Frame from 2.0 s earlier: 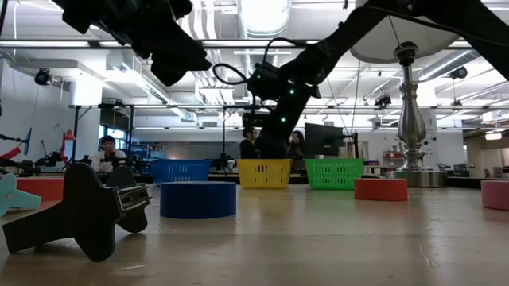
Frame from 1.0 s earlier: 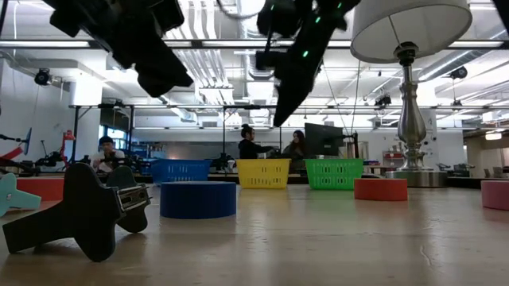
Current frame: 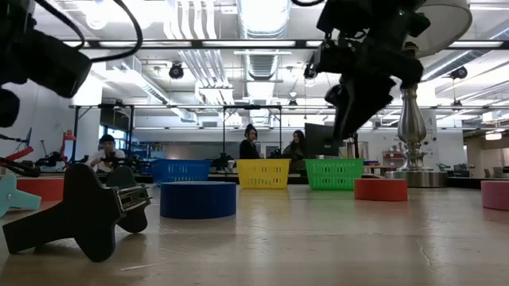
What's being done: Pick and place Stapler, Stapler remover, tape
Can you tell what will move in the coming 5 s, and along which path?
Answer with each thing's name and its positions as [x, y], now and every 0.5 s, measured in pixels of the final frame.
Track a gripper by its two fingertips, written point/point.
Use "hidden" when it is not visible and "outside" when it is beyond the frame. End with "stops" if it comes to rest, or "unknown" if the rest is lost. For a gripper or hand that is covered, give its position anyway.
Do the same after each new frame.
teal staple remover: [13, 196] [13, 196] [13, 196] [13, 196] [11, 196] [41, 182] [116, 165] [207, 153] [261, 146] hidden hidden
robot's left gripper: outside outside outside outside outside [26, 199]/[20, 195] [180, 134]/[180, 132] [243, 112]/[244, 112] [261, 158]/[262, 158] [258, 173]/[260, 175] [260, 137]/[262, 135]
robot's right gripper: [343, 137]/[336, 139] [353, 144]/[345, 145] [352, 143]/[344, 145] [352, 143]/[344, 145] [351, 143]/[343, 144] [351, 143]/[343, 144] [352, 145]/[346, 147] [393, 153]/[380, 157] [390, 150]/[377, 156] [399, 147]/[385, 154] [407, 142]/[389, 150]

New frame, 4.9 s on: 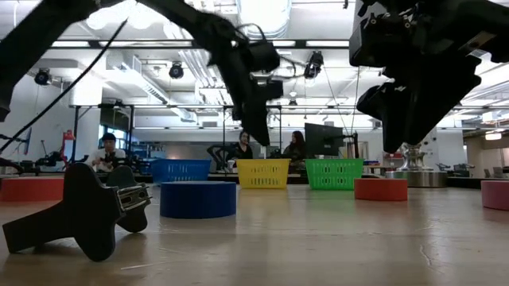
black staple remover: [84, 212] [84, 212] [84, 212] [84, 212] [84, 212] [119, 190] [179, 152] [239, 115] [256, 141] hidden hidden
robot's left gripper: [261, 143]/[263, 143] [238, 119]/[234, 113] [147, 145]/[130, 132] [134, 186]/[117, 174] [129, 190]/[109, 178] [127, 227]/[110, 223] [172, 150]/[168, 150] [255, 100]/[255, 101] [258, 141]/[259, 142] [254, 160]/[256, 162] [257, 139]/[260, 139]
robot's right gripper: [408, 143]/[390, 150] [398, 142]/[376, 146] [358, 123]/[339, 125] [347, 120]/[328, 120] [348, 120]/[330, 121] [349, 121]/[330, 122] [348, 120]/[331, 122] [356, 131]/[345, 137] [395, 157]/[383, 163] [391, 157]/[378, 162] [408, 167]/[396, 168]

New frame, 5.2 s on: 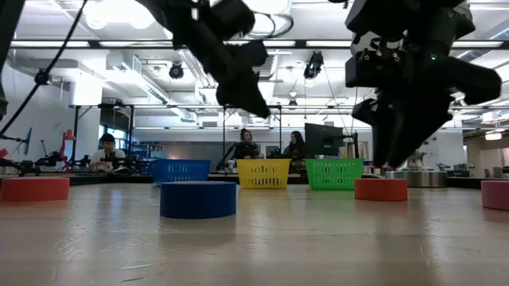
red tape roll: [381, 189] [372, 182] [364, 175] [355, 171] [346, 171] [337, 172] hidden hidden hidden hidden hidden
robot's left gripper: [263, 116]/[265, 114] [271, 93]/[272, 90] [271, 90]/[271, 87] [253, 113]/[252, 110] [261, 103]/[261, 97] [261, 103]/[261, 98] [260, 103]/[260, 97] [227, 117]/[224, 108] [205, 162]/[200, 158] [201, 174]/[197, 171] [212, 196]/[205, 192]
robot's right gripper: [391, 165]/[379, 166] [396, 190]/[383, 188] [393, 199]/[381, 197] [335, 144]/[334, 143] [326, 152]/[326, 151] [334, 183]/[334, 179] [336, 165]/[338, 159] [338, 117]/[338, 118] [353, 120]/[349, 122] [354, 125]/[349, 127] [353, 124]/[348, 126]

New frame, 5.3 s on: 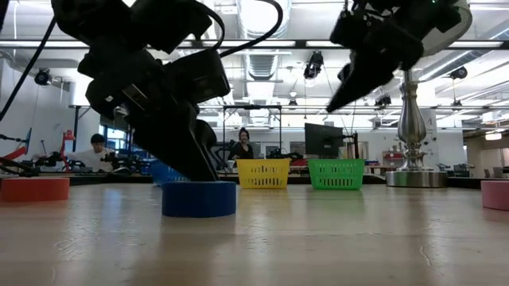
blue tape roll: [199, 199] [252, 166] [277, 155] [284, 158] [291, 161] [292, 170] [294, 179] [295, 188] [300, 188] [322, 174] [338, 149]
robot's left gripper: [217, 190]/[214, 189] [255, 164]/[256, 164] [272, 146]/[273, 145] [277, 136]/[278, 135] [290, 116]/[292, 114] [284, 119]/[284, 119] [258, 91]/[258, 91] [242, 91]/[242, 91] [240, 95]/[240, 95] [233, 100]/[233, 100] [228, 102]/[228, 102]
robot's right gripper: [333, 109]/[329, 112] [305, 74]/[297, 81] [289, 114]/[279, 116] [287, 134]/[279, 133] [300, 152]/[295, 151] [296, 151]/[296, 151] [300, 149]/[295, 149] [305, 186]/[298, 181] [306, 197]/[300, 194] [313, 149]/[311, 149] [338, 163]/[338, 161]

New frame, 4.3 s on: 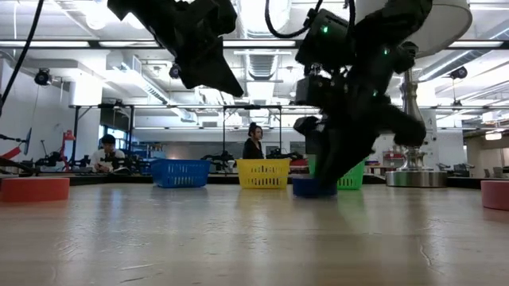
blue tape roll: [314, 187] [334, 155] hidden hidden hidden hidden hidden hidden hidden hidden hidden
robot's left gripper: [239, 93]/[239, 93] [224, 107]/[224, 107] [228, 102]/[228, 102] [227, 103]/[227, 103] [228, 103]/[228, 103] [239, 102]/[239, 102] [241, 102]/[241, 102] [242, 102]/[242, 102] [241, 102]/[243, 102] [245, 96]/[249, 96] [245, 97]/[249, 96]
robot's right gripper: [318, 187]/[316, 186] [330, 147]/[330, 145] [335, 168]/[335, 165] [334, 160]/[334, 156] [378, 122]/[377, 125] [479, 157]/[478, 161] outside outside outside/[507, 182] outside/[506, 204] [505, 203]/[491, 201]

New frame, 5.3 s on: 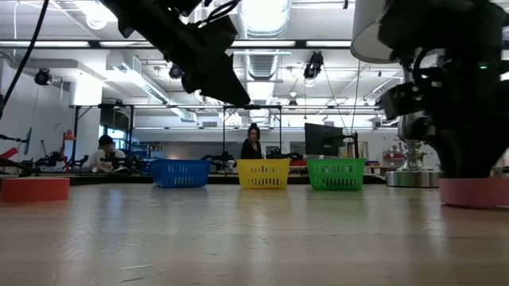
pink tape roll: [476, 193] [368, 147] [331, 147] hidden hidden hidden hidden hidden hidden hidden hidden
red tape roll: [35, 189] [35, 189] [35, 189] [35, 189] [35, 189] [35, 189] [35, 189] [47, 189] [189, 130] [255, 106] [271, 102]
robot's left gripper: [241, 102]/[246, 100] [225, 126]/[233, 121] [227, 122]/[235, 115] [227, 120]/[235, 114] [230, 121]/[236, 114] [110, 146]/[111, 144] [50, 170]/[51, 171] [46, 197]/[44, 198] [191, 135]/[190, 135] [260, 111]/[262, 113] [284, 103]/[287, 106]
robot's right gripper: [467, 199]/[463, 198] [331, 128]/[330, 126] [341, 146]/[342, 144] [339, 161]/[342, 158] [338, 146]/[342, 142] [335, 133]/[335, 132] [336, 132]/[335, 132] [336, 132]/[335, 132] [301, 109]/[305, 113] [282, 93]/[287, 100] [281, 91]/[286, 100]

